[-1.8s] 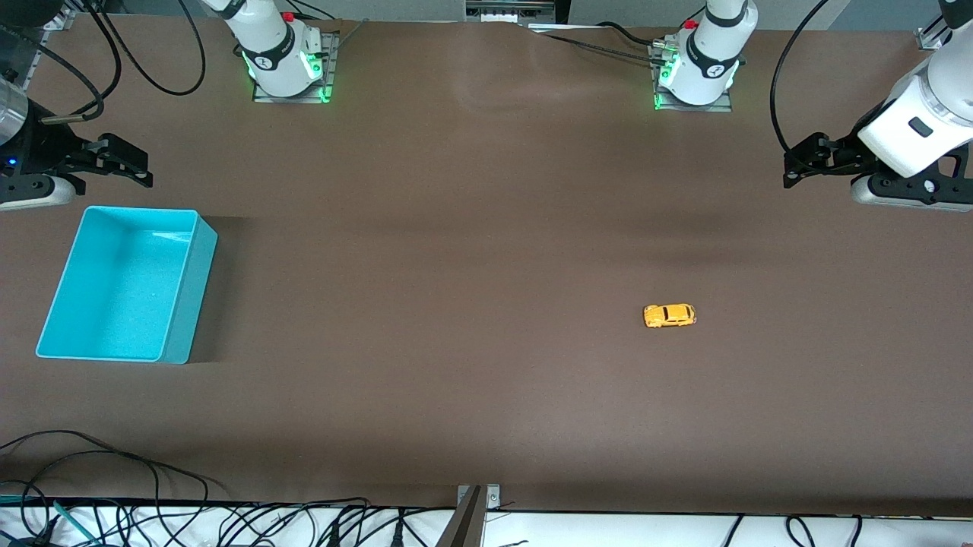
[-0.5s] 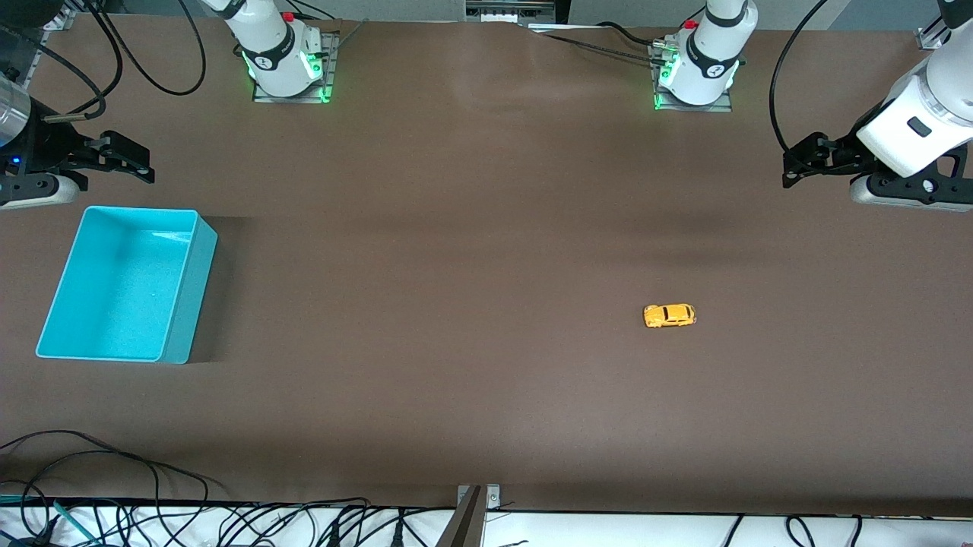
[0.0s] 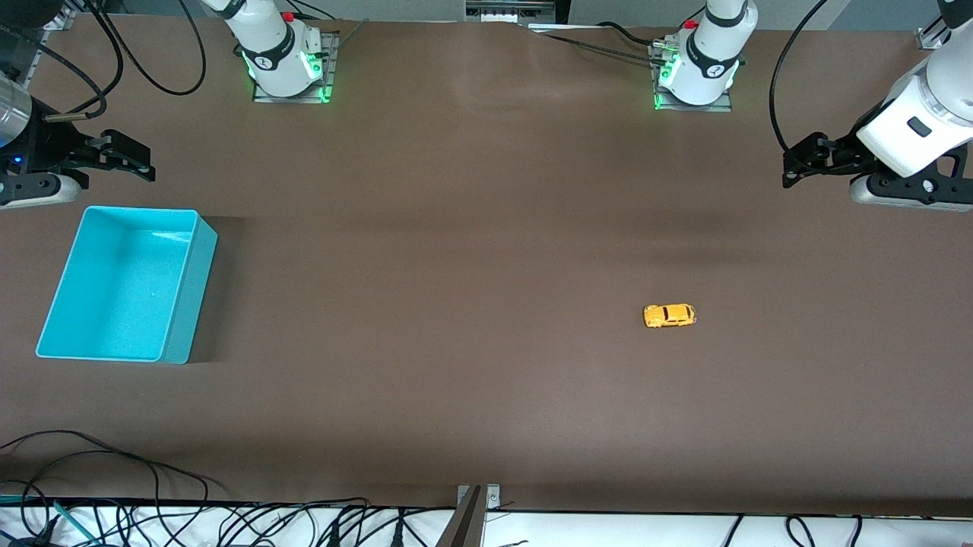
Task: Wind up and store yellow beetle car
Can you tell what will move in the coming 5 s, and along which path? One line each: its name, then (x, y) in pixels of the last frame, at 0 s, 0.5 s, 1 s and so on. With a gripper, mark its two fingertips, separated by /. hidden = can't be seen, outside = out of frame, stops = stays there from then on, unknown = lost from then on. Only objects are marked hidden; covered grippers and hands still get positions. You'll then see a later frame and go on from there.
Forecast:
robot's left gripper: (787, 181)/(849, 187) (787, 181)/(849, 187) (787, 181)/(849, 187) (787, 181)/(849, 187) (787, 181)/(849, 187) (781, 177)/(842, 184) (761, 204)/(816, 221) (727, 234)/(769, 266) (693, 251)/(720, 289) (669, 273)/(679, 313) (668, 284)/(673, 324)

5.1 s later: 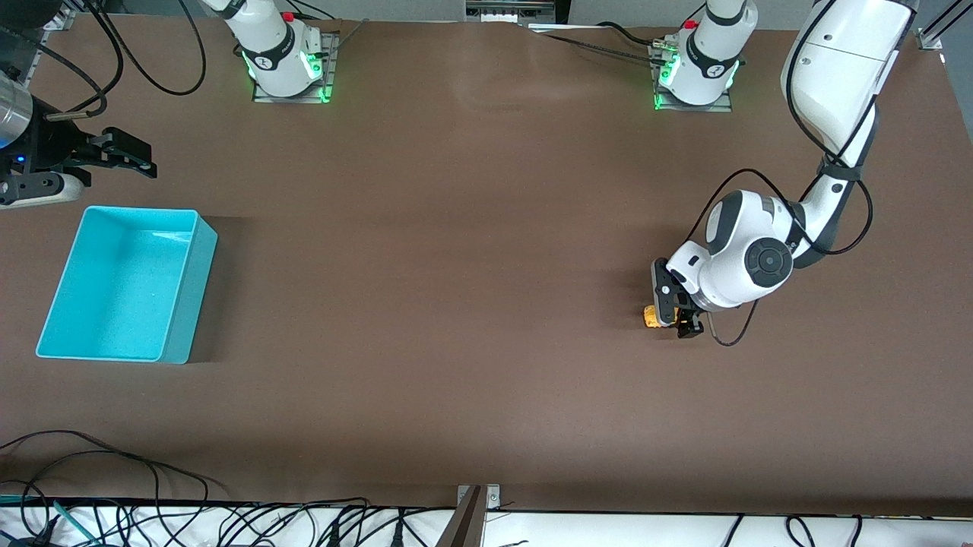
yellow beetle toy car: (670, 316) (670, 316) (671, 316) (675, 316) (680, 316) (688, 316) (733, 316) (762, 317) (780, 318) (788, 318) (789, 318)
robot's left gripper: (668, 285)/(673, 324) (665, 289)/(669, 326) (670, 295)/(673, 329) (669, 304)/(670, 322) (669, 304)/(671, 322) (687, 305)/(688, 323) (734, 307)/(735, 325) (768, 308)/(770, 326) (781, 308)/(782, 326) (790, 309)/(791, 327) (792, 309)/(792, 327)

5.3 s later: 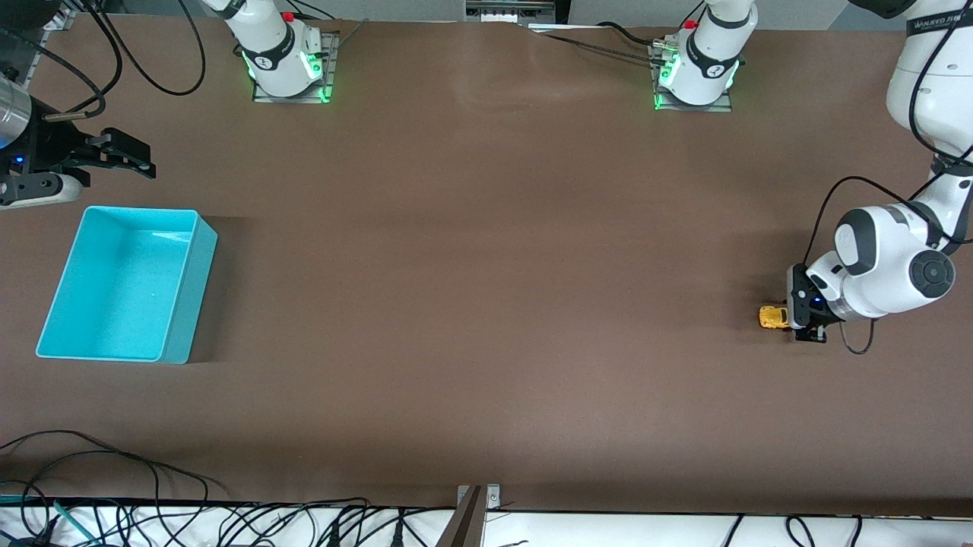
yellow beetle toy car: (786, 318) (727, 315) (530, 317) (390, 328) (256, 339) (234, 340) stops
robot's left gripper: (787, 305)/(787, 329) (782, 298)/(781, 337) (796, 290)/(796, 332) (820, 274)/(827, 319) (836, 265)/(853, 313) (839, 245)/(871, 289) (805, 203)/(859, 235) (799, 158)/(861, 171) (803, 163)/(865, 174) stops
robot's right gripper: (90, 180)/(150, 172) (90, 180)/(150, 172) (90, 180)/(150, 172) (90, 180)/(150, 172) (90, 180)/(150, 172) (100, 193)/(158, 185) (117, 228)/(173, 215) (144, 282)/(193, 256) (187, 347)/(219, 308) (213, 364)/(232, 323) (225, 357)/(242, 319)

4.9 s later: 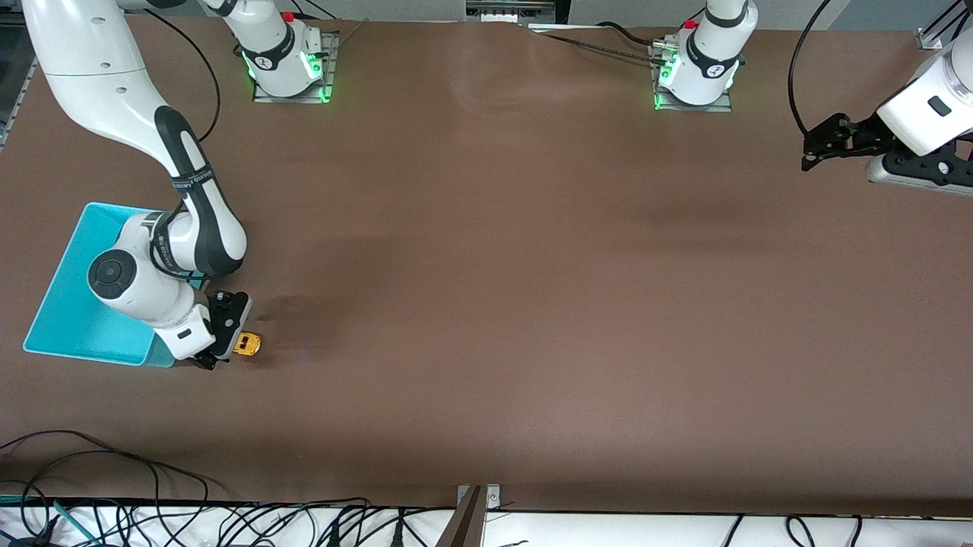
yellow beetle toy car: (234, 340) (233, 340) (228, 334) (195, 298) (143, 260) (111, 243) (103, 245) (121, 255) (139, 266) stops
robot's right gripper: (224, 358)/(240, 319) (231, 353)/(245, 320) (229, 346)/(236, 326) (196, 308)/(200, 285) (148, 267)/(146, 245) (115, 251)/(107, 232) (115, 250)/(105, 234) (139, 261)/(129, 246) (139, 264)/(127, 242) (127, 266)/(112, 235) (114, 264)/(106, 227)

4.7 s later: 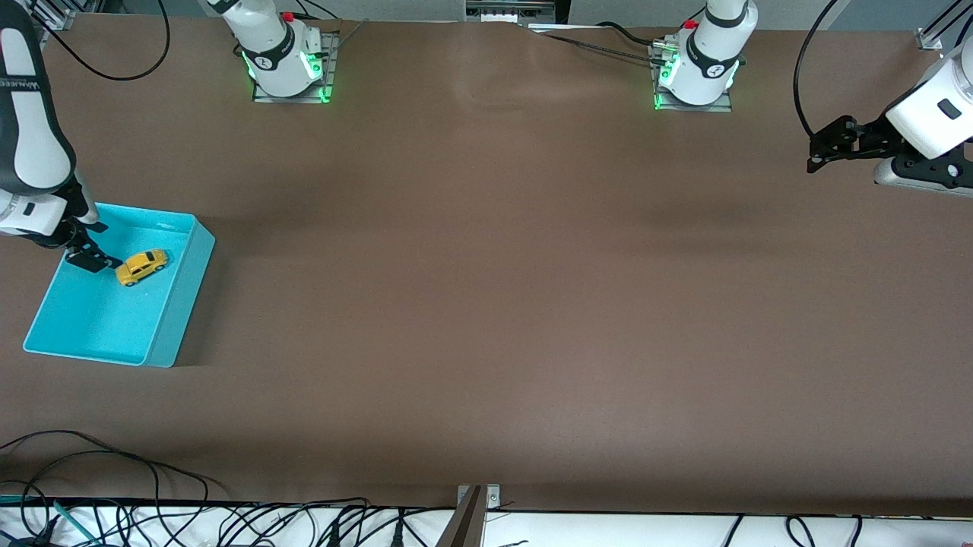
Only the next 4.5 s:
robot's right gripper: (117, 263)/(104, 230) (116, 263)/(114, 223) (126, 258)/(142, 214) (144, 249)/(181, 211) (152, 227)/(203, 204) (143, 209)/(200, 195) (142, 211)/(199, 204) (134, 211)/(192, 206) (92, 209)/(153, 208) (72, 203)/(136, 200)

